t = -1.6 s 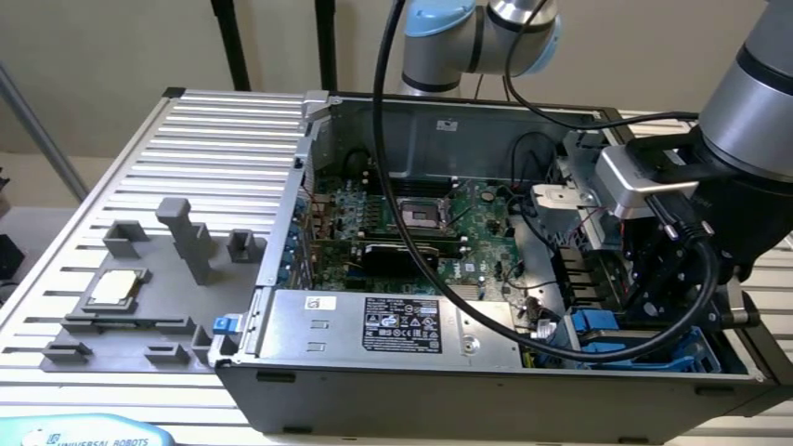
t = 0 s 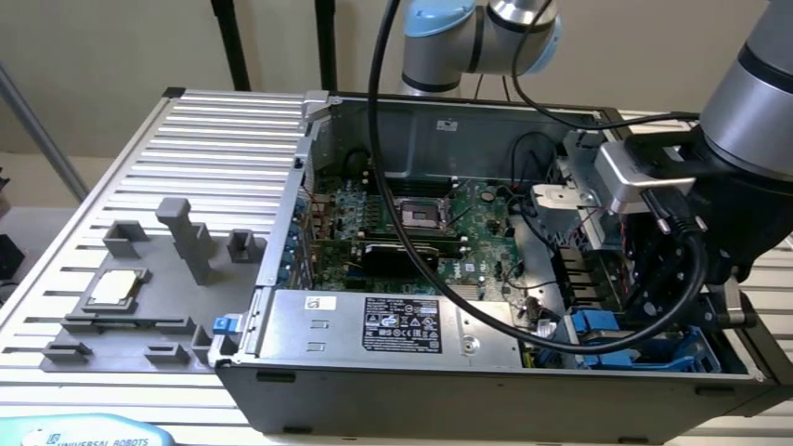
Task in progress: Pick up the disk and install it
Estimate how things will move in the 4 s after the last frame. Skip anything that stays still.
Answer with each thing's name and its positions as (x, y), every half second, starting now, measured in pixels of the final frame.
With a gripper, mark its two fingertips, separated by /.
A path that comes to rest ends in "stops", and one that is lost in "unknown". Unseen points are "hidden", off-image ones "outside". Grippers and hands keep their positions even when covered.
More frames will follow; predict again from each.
gripper: (634, 312)/(637, 318) (633, 309)/(636, 315) (632, 308)/(635, 314) (632, 309)/(635, 315) (631, 311)/(634, 317) (631, 312)/(633, 318) (632, 303)/(639, 317) (629, 297)/(636, 311) (626, 297)/(633, 311)

